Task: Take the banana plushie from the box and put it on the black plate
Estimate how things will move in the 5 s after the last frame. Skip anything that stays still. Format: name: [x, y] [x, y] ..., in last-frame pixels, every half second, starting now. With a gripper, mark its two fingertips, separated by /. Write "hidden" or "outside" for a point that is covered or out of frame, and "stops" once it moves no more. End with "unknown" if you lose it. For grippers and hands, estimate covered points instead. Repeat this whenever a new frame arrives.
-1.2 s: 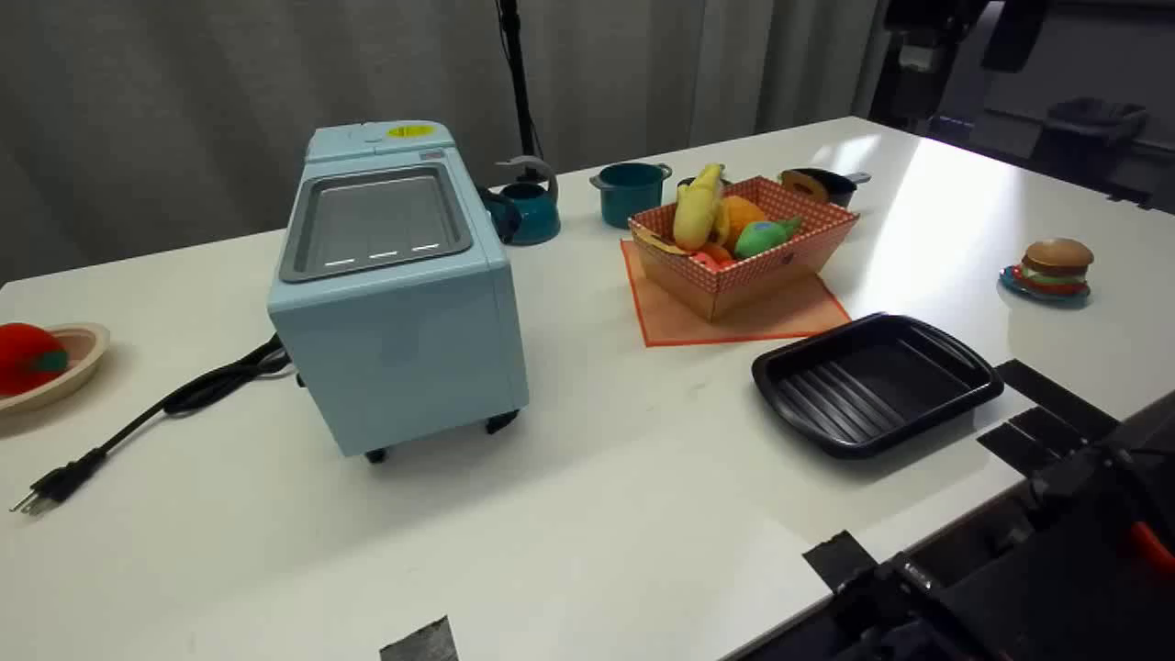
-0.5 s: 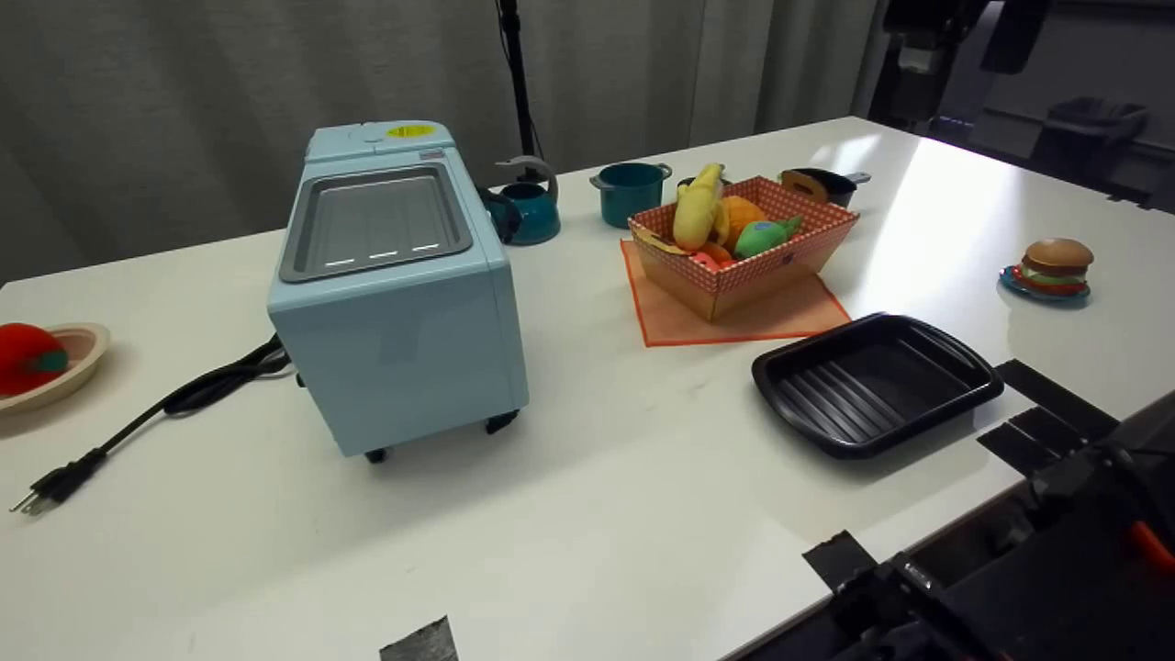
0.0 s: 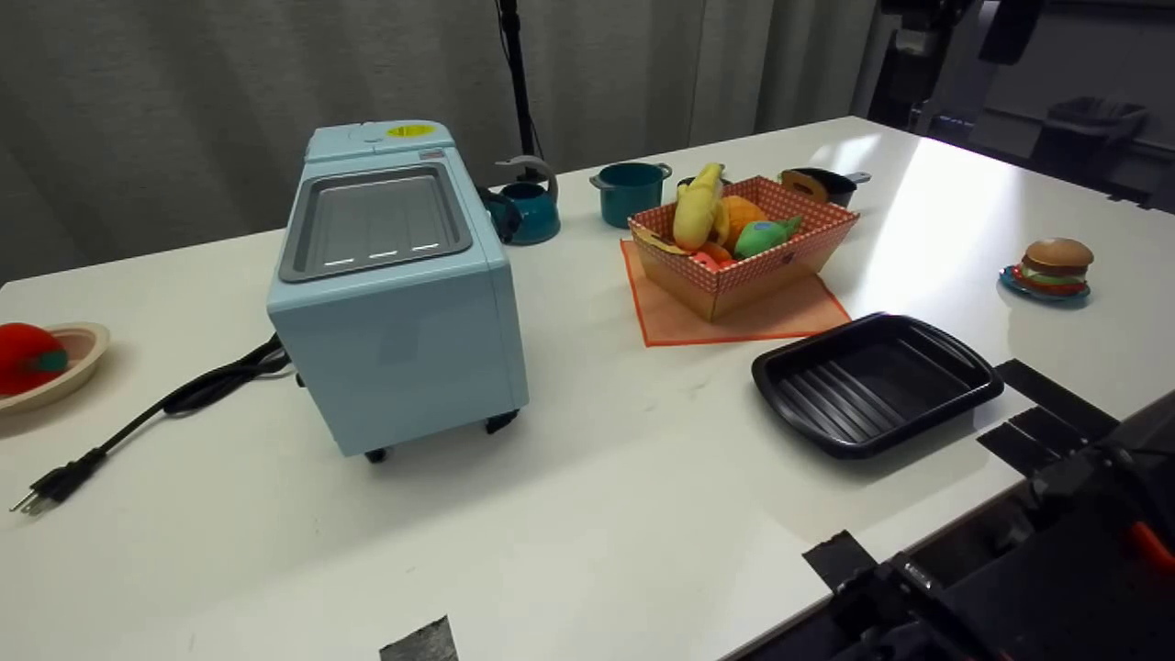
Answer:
yellow banana plushie: [699, 209] [699, 209] [699, 209] [699, 209] [699, 209] [699, 211] [698, 215] [699, 219] [703, 204] [729, 171] [782, 182]
black robot gripper: [911, 61]/[999, 61] [821, 52]/[905, 40] [733, 55]/[811, 43] [696, 94]/[766, 83] [678, 151]/[744, 141] [667, 198]/[731, 188] [668, 227]/[725, 218] [683, 233]/[721, 226] [694, 215]/[720, 207] [722, 184]/[751, 174] [776, 199]/[804, 186]

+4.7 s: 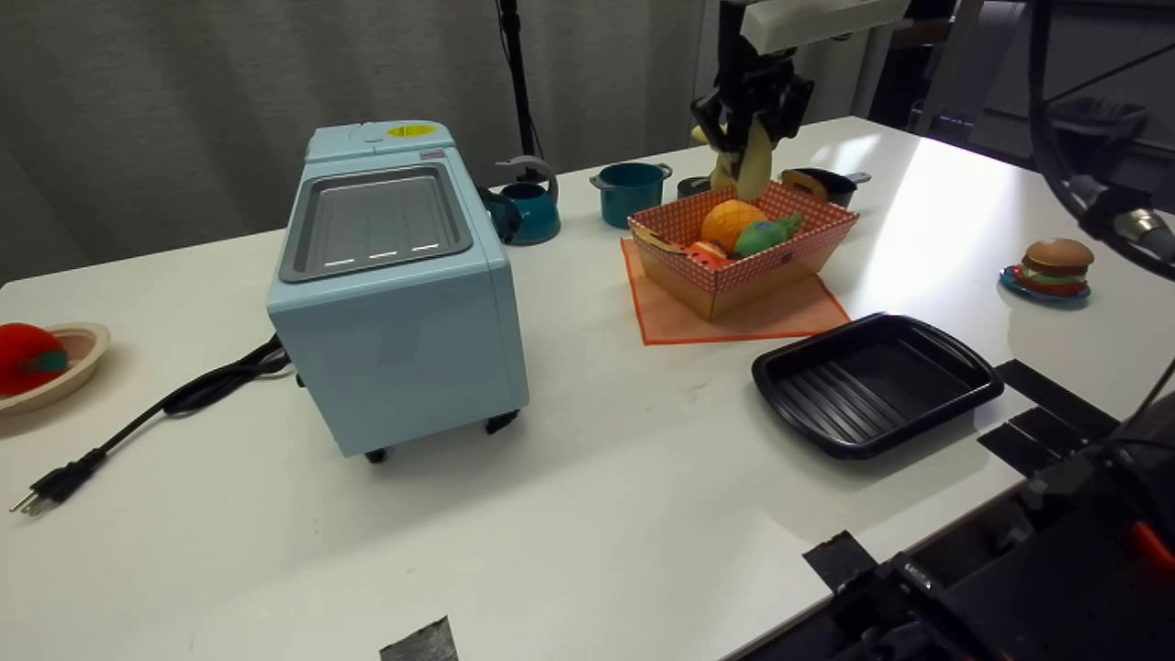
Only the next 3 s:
yellow banana plushie: [740, 158] [803, 194] [867, 263] [890, 319] [863, 362] [845, 391] [845, 391]
black robot gripper: [734, 173]/[764, 162] [796, 213]/[824, 199] [857, 283]/[883, 266] [882, 332]/[908, 315] [860, 324]/[927, 306] [846, 306]/[940, 285] [845, 255]/[940, 237]

